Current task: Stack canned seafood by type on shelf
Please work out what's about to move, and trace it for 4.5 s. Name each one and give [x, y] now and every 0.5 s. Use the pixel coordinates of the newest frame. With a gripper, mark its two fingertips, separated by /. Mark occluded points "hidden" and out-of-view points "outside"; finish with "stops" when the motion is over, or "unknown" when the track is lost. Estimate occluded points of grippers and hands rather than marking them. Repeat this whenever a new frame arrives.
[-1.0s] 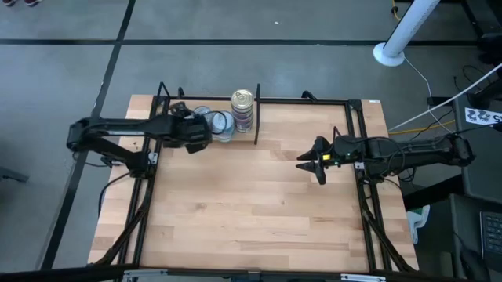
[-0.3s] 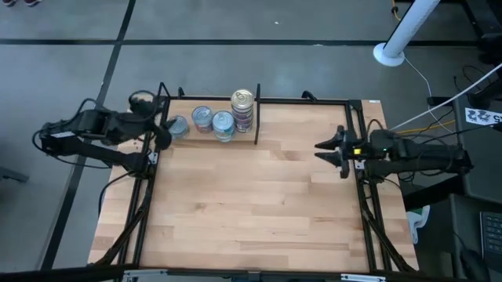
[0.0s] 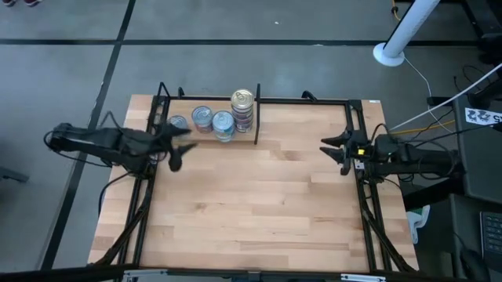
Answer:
robot's left gripper: [191, 129]/[196, 142] [195, 139]/[198, 151] [194, 139]/[197, 150] [195, 137]/[199, 149] stops
robot's right gripper: [320, 148]/[321, 140] [321, 151]/[322, 144] [323, 155]/[323, 147] [315, 159]/[315, 152] stops

